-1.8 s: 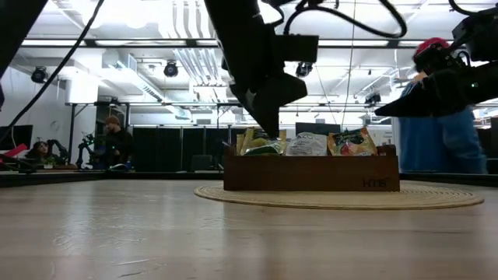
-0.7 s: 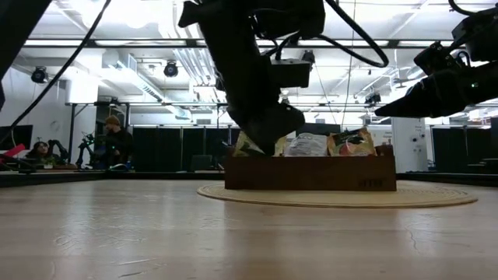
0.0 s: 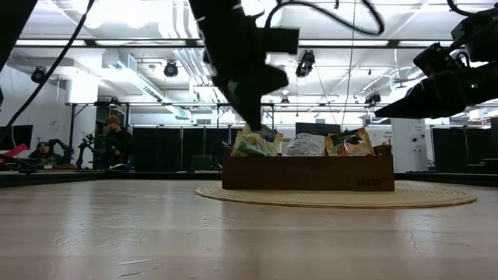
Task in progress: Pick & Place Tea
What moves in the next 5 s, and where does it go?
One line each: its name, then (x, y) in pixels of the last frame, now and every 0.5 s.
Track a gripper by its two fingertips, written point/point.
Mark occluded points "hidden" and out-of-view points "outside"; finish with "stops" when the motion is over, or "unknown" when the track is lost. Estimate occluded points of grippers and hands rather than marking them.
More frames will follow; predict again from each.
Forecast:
yellow and green tea packet: (256, 145) (254, 148) (277, 143) (294, 191) stops
round woven placemat: (335, 194) (335, 193) (348, 194) stops
robot's left gripper: (259, 125)/(259, 125) (246, 161)/(246, 161) (268, 131)/(268, 131) (273, 132)/(273, 132) (273, 137)/(273, 137) (264, 139)/(266, 141) (255, 130)/(255, 138) (178, 77)/(184, 82) (177, 59)/(175, 52) (173, 95)/(172, 89) (149, 92)/(150, 87)
robot's right gripper: (376, 116)/(375, 116) (376, 116)/(375, 116) (376, 116)/(375, 116) (376, 116)/(375, 116) (376, 116)/(375, 116) (376, 115)/(375, 115) (372, 103)/(372, 104) (372, 14)/(371, 16) (345, 20)/(344, 23) (317, 48)/(317, 50) (340, 54)/(339, 57)

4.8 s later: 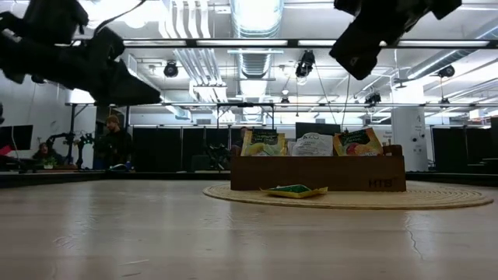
robot's left gripper: (161, 94)/(161, 88) (138, 90)/(139, 83) (136, 97)/(137, 89) stops
robot's right gripper: (332, 54)/(331, 56) (334, 78)/(332, 81) (308, 117)/(305, 119) (318, 153)/(302, 159) (310, 198)/(298, 196) (294, 194)/(293, 194) (294, 149)/(294, 149) (296, 117)/(293, 118) (304, 135)/(288, 138) (304, 171)/(290, 170) (310, 195)/(302, 191)

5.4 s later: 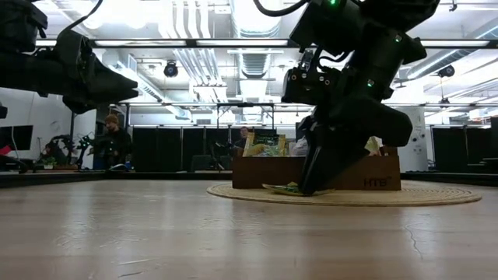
yellow and green tea packet: (297, 190) (293, 191) (292, 191) (292, 191) (281, 191) (264, 191) (260, 173) (252, 144) (252, 145) (251, 156) (246, 155)
wooden tea box: (317, 170) (317, 170) (317, 170) (317, 170) (310, 170) (300, 170) (298, 170) (298, 170) (298, 170) (297, 170) (293, 170)
round woven placemat: (344, 193) (344, 193) (344, 193) (344, 193) (337, 193) (325, 193) (325, 193) (325, 193) (325, 193) (323, 193) (321, 193)
orange tea packet: (356, 149) (356, 149) (356, 149) (356, 149) (351, 148) (343, 148) (342, 148) stops
robot's right gripper: (306, 194)/(303, 190) (299, 185)/(299, 185) (281, 147)/(280, 147) (273, 150)/(265, 150) (279, 179)/(274, 177) (260, 218)/(258, 212) (249, 174)/(249, 174) (244, 129)/(244, 128) (251, 147)/(250, 145) (253, 165)/(252, 163) (250, 164)/(243, 153)

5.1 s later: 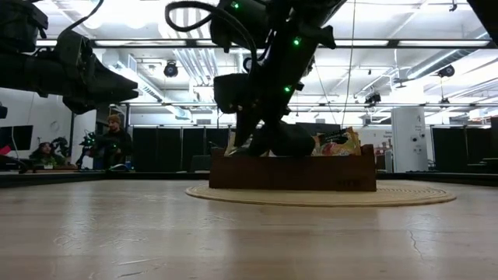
yellow and green tea packet: (245, 154) (243, 153) (242, 152) (240, 152) (240, 153) (244, 149) (248, 146) (249, 146) (252, 146) (255, 145) (257, 145)
wooden tea box: (293, 170) (293, 170) (293, 170) (293, 170) (293, 171) (301, 171) (307, 170) (307, 170) (312, 171) (316, 171) (317, 171)
round woven placemat: (321, 193) (321, 193) (321, 193) (321, 193) (321, 193) (332, 195) (339, 196) (340, 196) (345, 197) (350, 197) (352, 198)
orange tea packet: (338, 148) (338, 148) (338, 148) (338, 148) (339, 148) (346, 147) (351, 147) (352, 147) (357, 146) (362, 145) (364, 146)
robot's right gripper: (249, 163)/(240, 150) (247, 145)/(238, 128) (244, 140)/(239, 130) (239, 140)/(239, 140) (243, 168)/(243, 168) (252, 165)/(252, 165) (252, 106)/(252, 106) (302, 127)/(302, 127) (349, 125)/(349, 125) (378, 175)/(378, 175) (372, 136)/(372, 136)

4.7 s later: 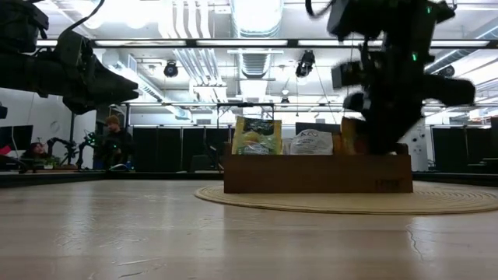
robot's right gripper: (377, 164)/(377, 164) (363, 125)/(363, 125) (346, 120)/(346, 120) (355, 131)/(355, 131) (326, 92)/(326, 92) (261, 101)/(261, 101) (254, 116)/(254, 116) (254, 118)/(254, 118) (252, 107)/(252, 107) (252, 115)/(252, 115) (254, 97)/(254, 97)

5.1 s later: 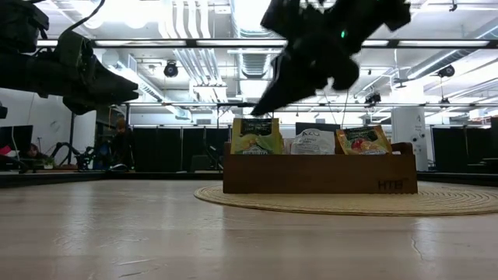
robot's right gripper: (254, 113)/(254, 113) (249, 159)/(249, 159) (248, 114)/(248, 114) (254, 102)/(254, 102) (298, 52)/(298, 52) (363, 30)/(363, 30) (390, 37)/(390, 37) (385, 57)/(384, 57) (382, 85)/(382, 85) stops

